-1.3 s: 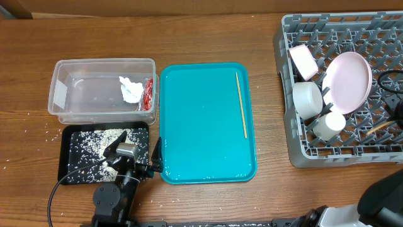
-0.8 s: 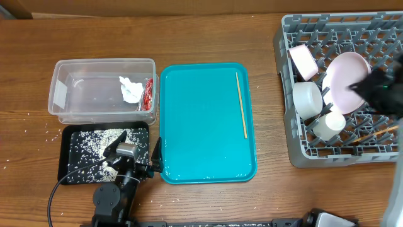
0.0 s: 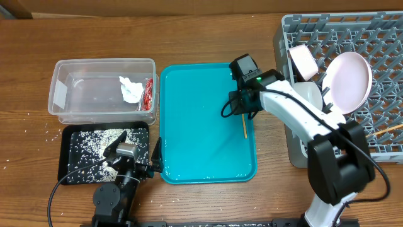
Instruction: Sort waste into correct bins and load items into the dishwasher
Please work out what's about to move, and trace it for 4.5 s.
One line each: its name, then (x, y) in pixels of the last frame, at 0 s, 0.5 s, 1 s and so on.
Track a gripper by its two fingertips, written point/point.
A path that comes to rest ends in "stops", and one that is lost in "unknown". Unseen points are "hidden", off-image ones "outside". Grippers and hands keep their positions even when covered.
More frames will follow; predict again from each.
wooden chopstick: (241, 105) (279, 106) (349, 108) (395, 117) (382, 132) hidden (379, 131) stops
robot's right gripper: (236, 107)/(247, 105) (242, 115)/(242, 115) (342, 70)/(342, 70) (398, 115)/(398, 115) (378, 98)/(395, 124) (305, 110)/(335, 118) (294, 128)/(330, 116) (271, 143)/(301, 122) (262, 148)/(290, 127) (262, 149)/(290, 127)

